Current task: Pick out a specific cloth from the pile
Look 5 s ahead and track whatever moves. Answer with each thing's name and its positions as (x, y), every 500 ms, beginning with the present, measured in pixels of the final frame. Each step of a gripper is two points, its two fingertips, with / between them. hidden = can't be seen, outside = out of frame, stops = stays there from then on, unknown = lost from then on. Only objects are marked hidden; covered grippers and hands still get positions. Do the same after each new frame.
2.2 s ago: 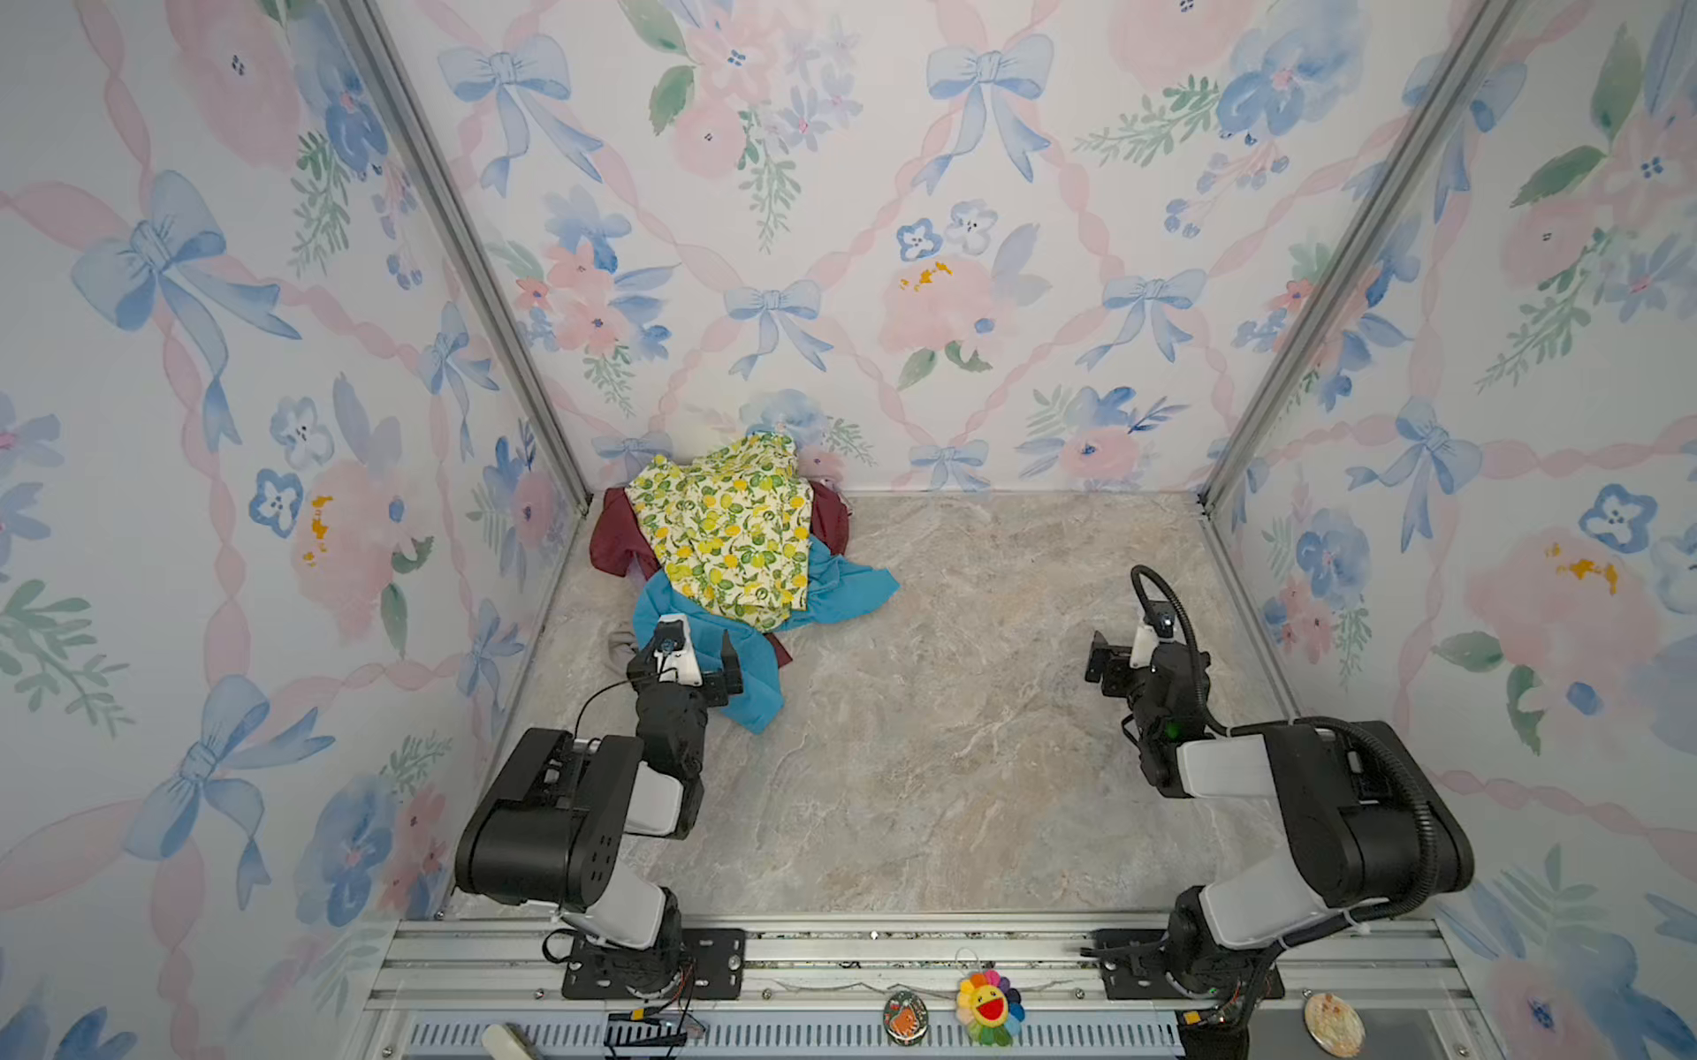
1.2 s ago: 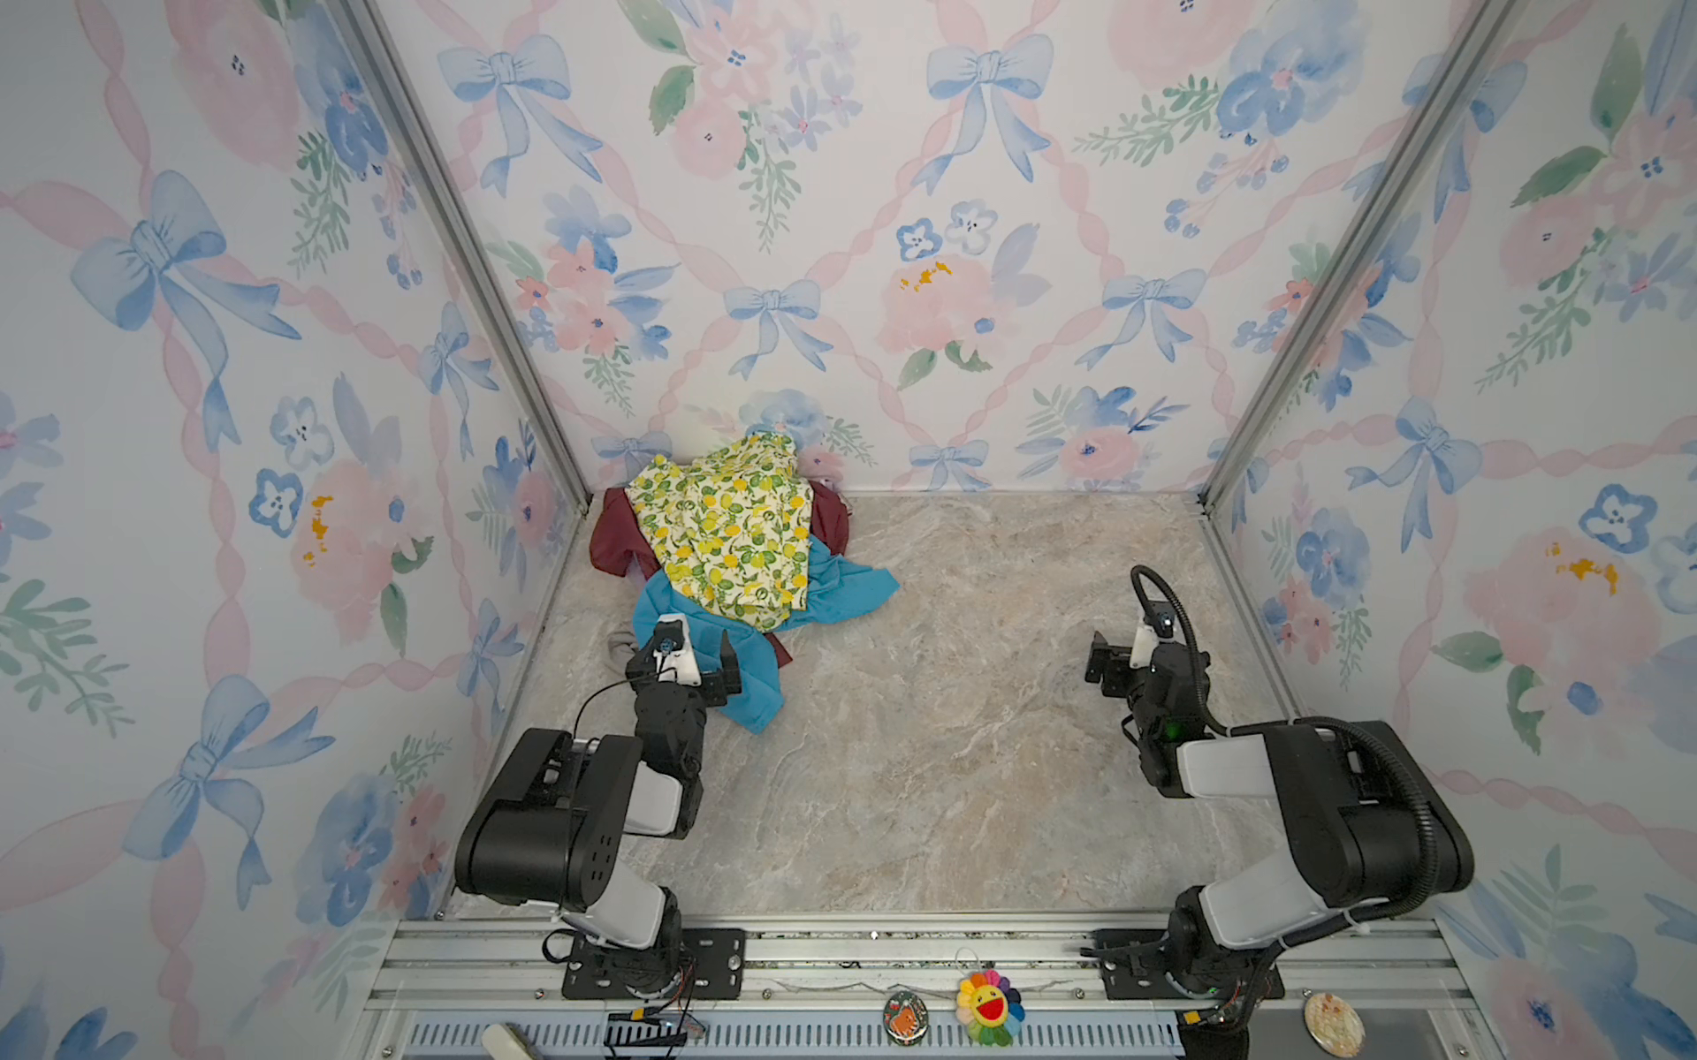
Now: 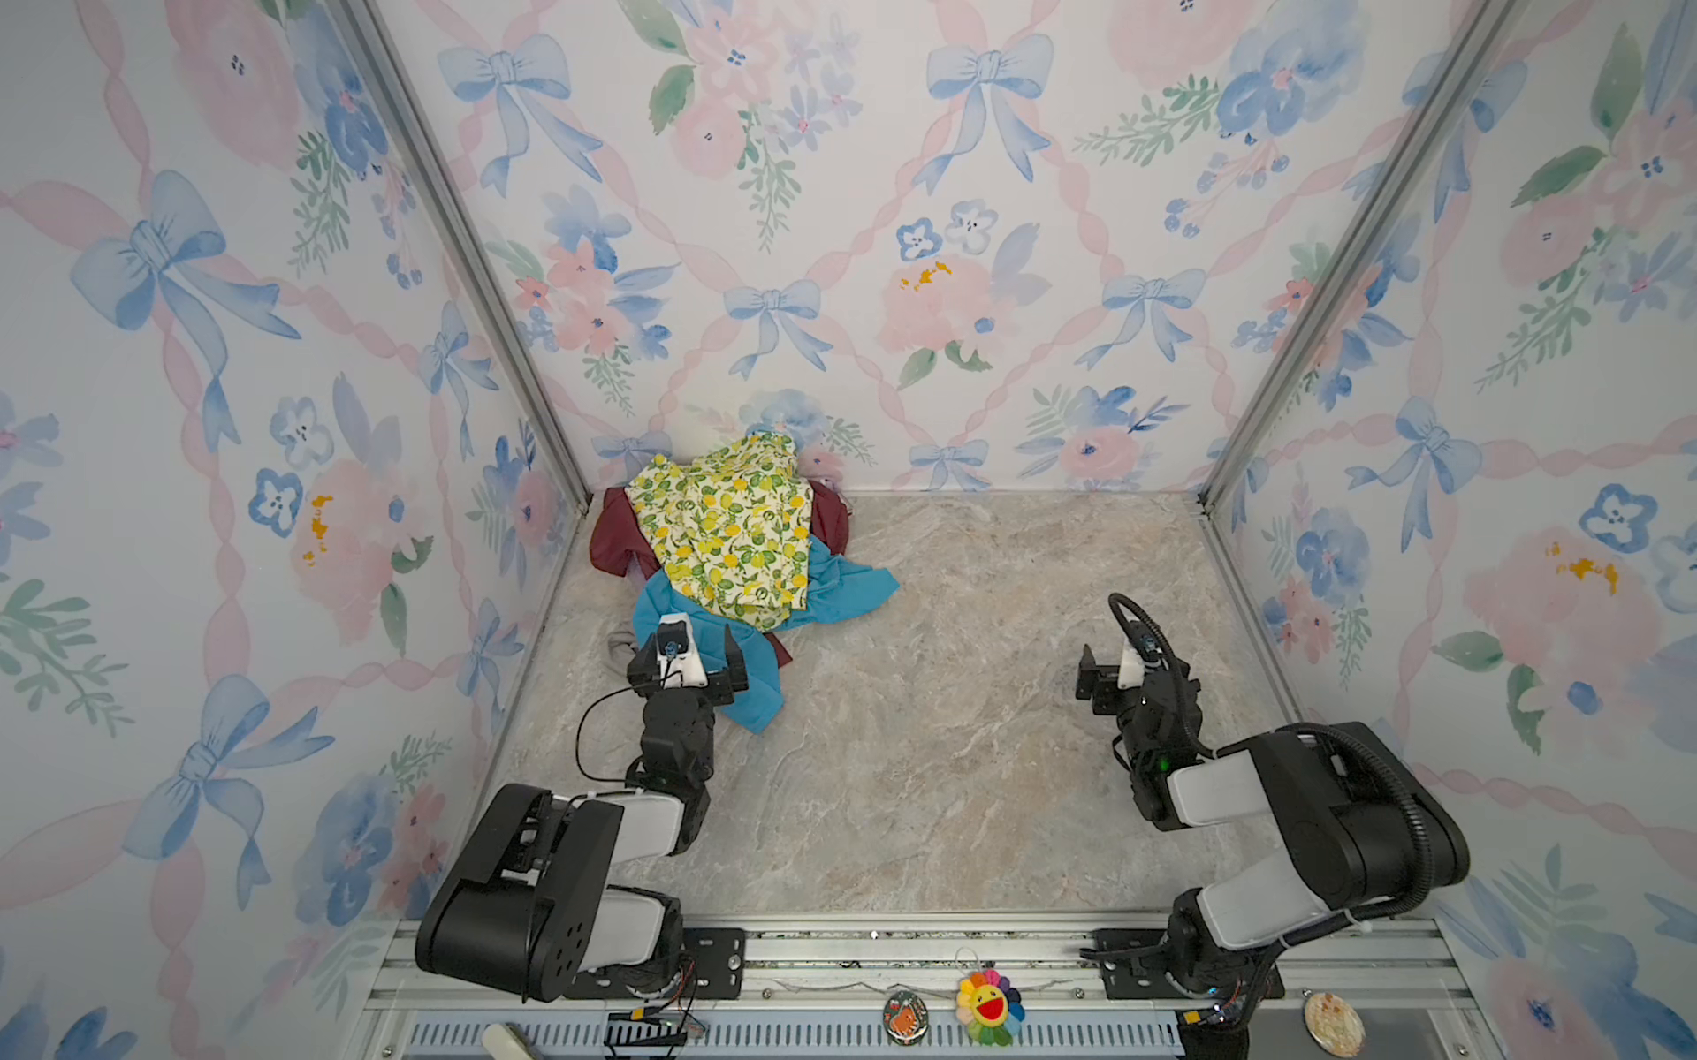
turquoise cloth: (753, 625) (753, 625) (753, 625) (753, 625) (753, 625) (753, 625) (749, 619) (728, 599) (728, 558) (838, 536) (904, 583)
left gripper: (647, 636)/(729, 631) (660, 608)/(747, 605) (636, 583)/(724, 580) (634, 591)/(700, 582) (632, 599)/(677, 584) (638, 596)/(665, 585) (648, 566)/(661, 566) (647, 509)/(660, 515) (697, 443)/(709, 451) (817, 441)/(827, 449) (890, 484)/(900, 490)
right gripper: (1085, 647)/(1167, 649) (1060, 630)/(1143, 633) (1010, 588)/(1095, 591) (976, 607)/(1055, 602) (941, 625)/(1016, 613) (920, 636)/(992, 620) (920, 632)/(992, 617) (919, 620)/(992, 607) (906, 600)/(980, 582) (875, 569)/(948, 540) (874, 556)/(933, 538)

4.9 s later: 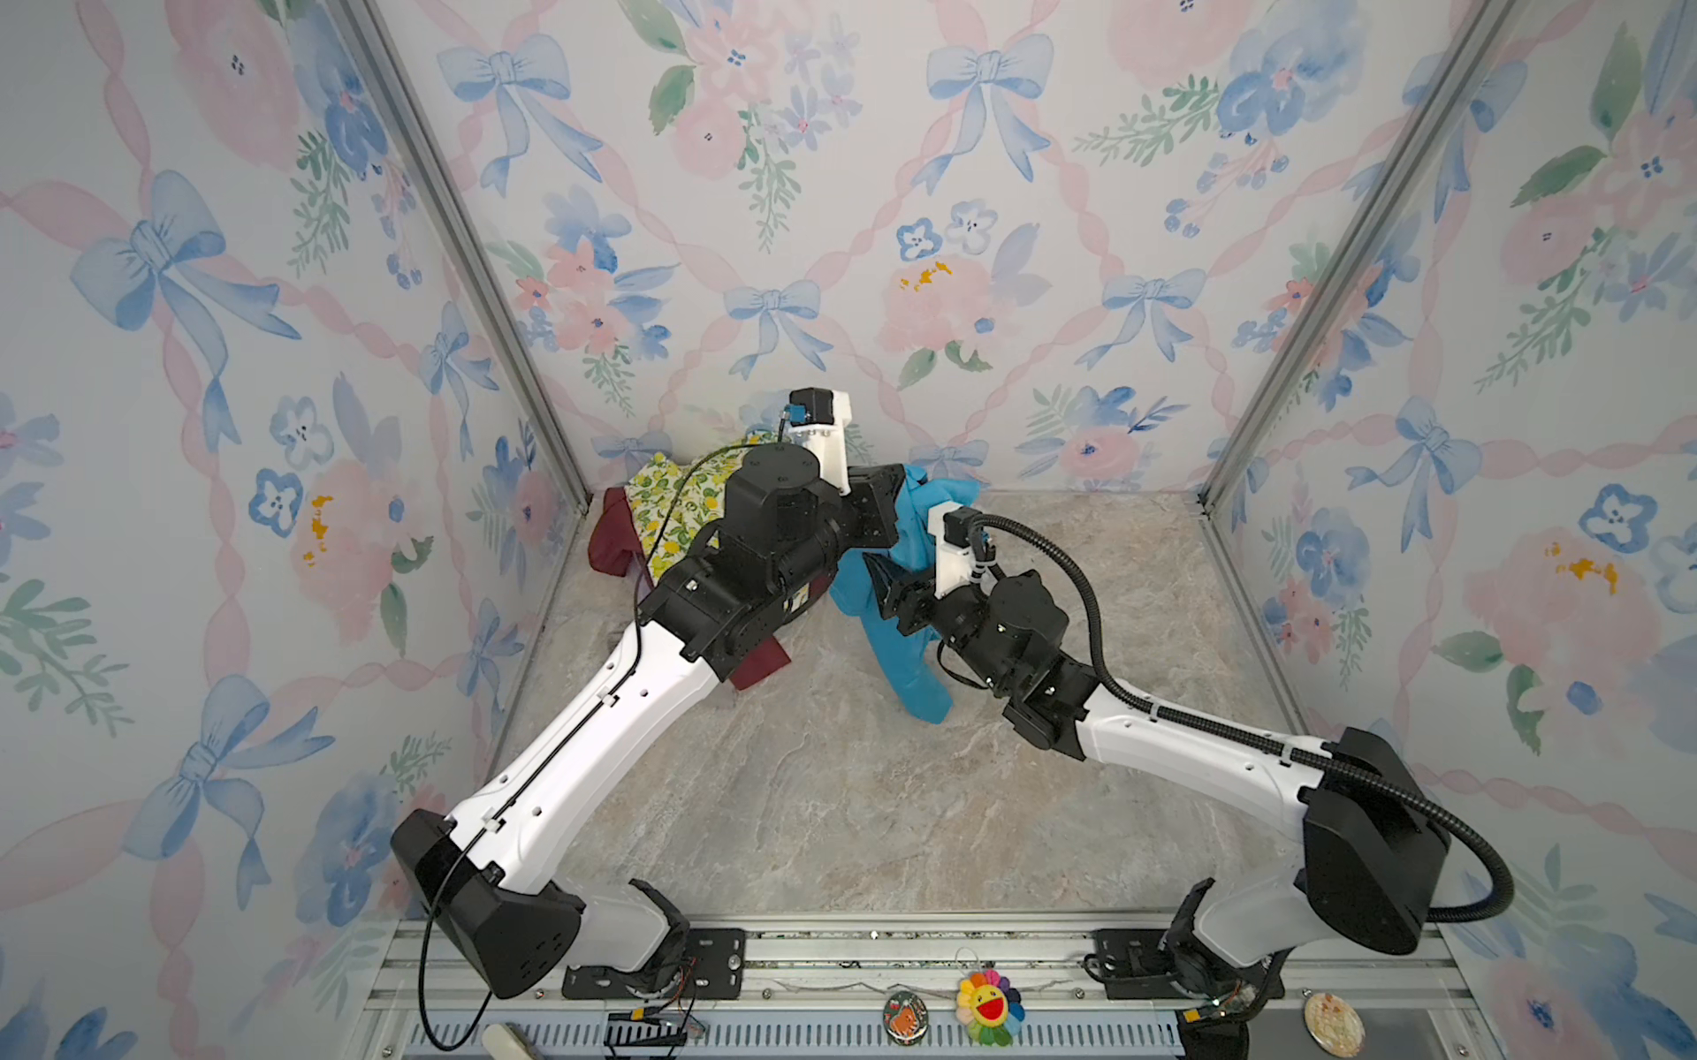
turquoise cloth: (901, 583) (913, 581) (952, 559) (1018, 545) (1103, 510) (1133, 530) (1127, 609) (1130, 641) (1128, 620) (1124, 593) (1124, 590)
left gripper: (894, 477)/(901, 485) (876, 512)/(895, 509) (884, 535)/(921, 534) (899, 558)/(940, 559) (911, 589)/(943, 597) (902, 608)/(931, 616) (878, 602)/(907, 610) (854, 600)/(884, 604) (826, 589)/(859, 592) (797, 583)/(837, 585) (728, 579)/(782, 572)
right gripper: (864, 556)/(933, 535) (913, 554)/(933, 546) (964, 530)/(975, 525) (1036, 502)/(1047, 497) (1129, 459)/(1140, 457) (1158, 479)/(1169, 477) (1156, 559)/(1167, 556) (1125, 588)/(1139, 589) (1112, 558)/(1138, 568) (1103, 519)/(1144, 531) (1122, 511)/(1170, 520)

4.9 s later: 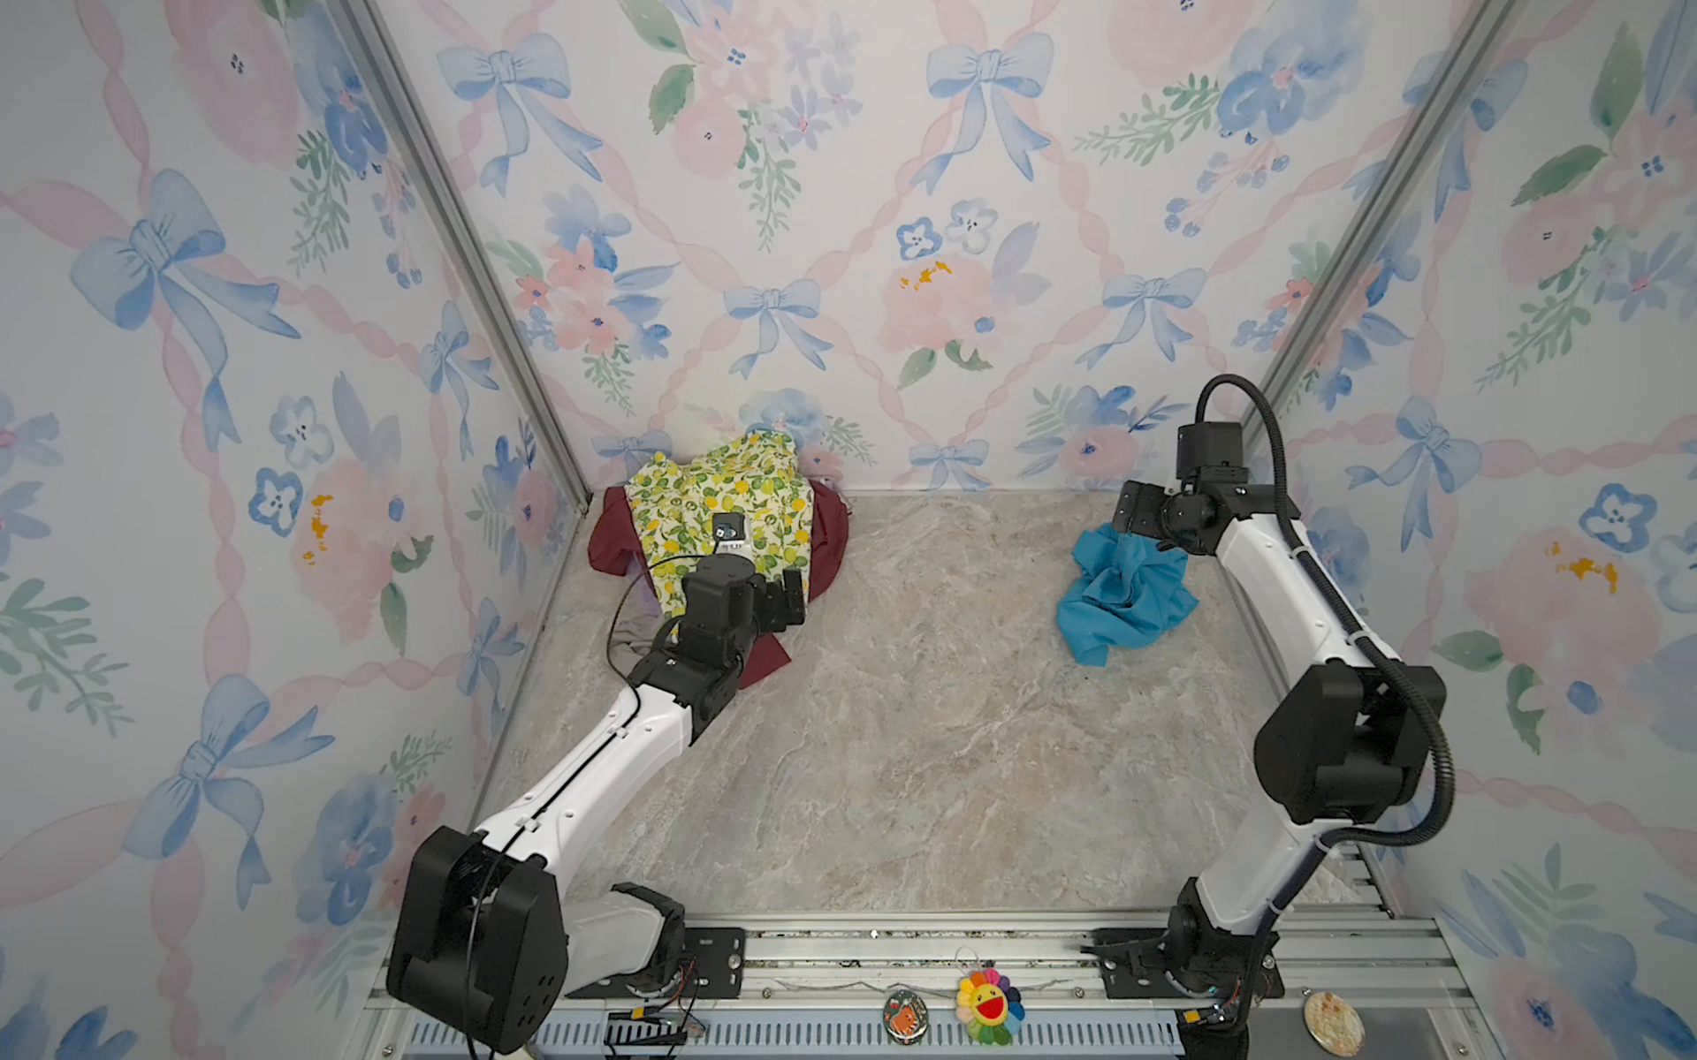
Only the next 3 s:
left gripper: (750, 572)/(801, 570) (639, 604)/(708, 580) (594, 662)/(666, 623) (602, 673)/(684, 641) (635, 650)/(718, 639) stops
right gripper: (1116, 496)/(1161, 503) (1145, 575)/(1206, 586) (1135, 641)/(1201, 662) (1119, 655)/(1188, 665) (1117, 644)/(1190, 651) (1105, 632)/(1183, 635) (1095, 628)/(1177, 631)

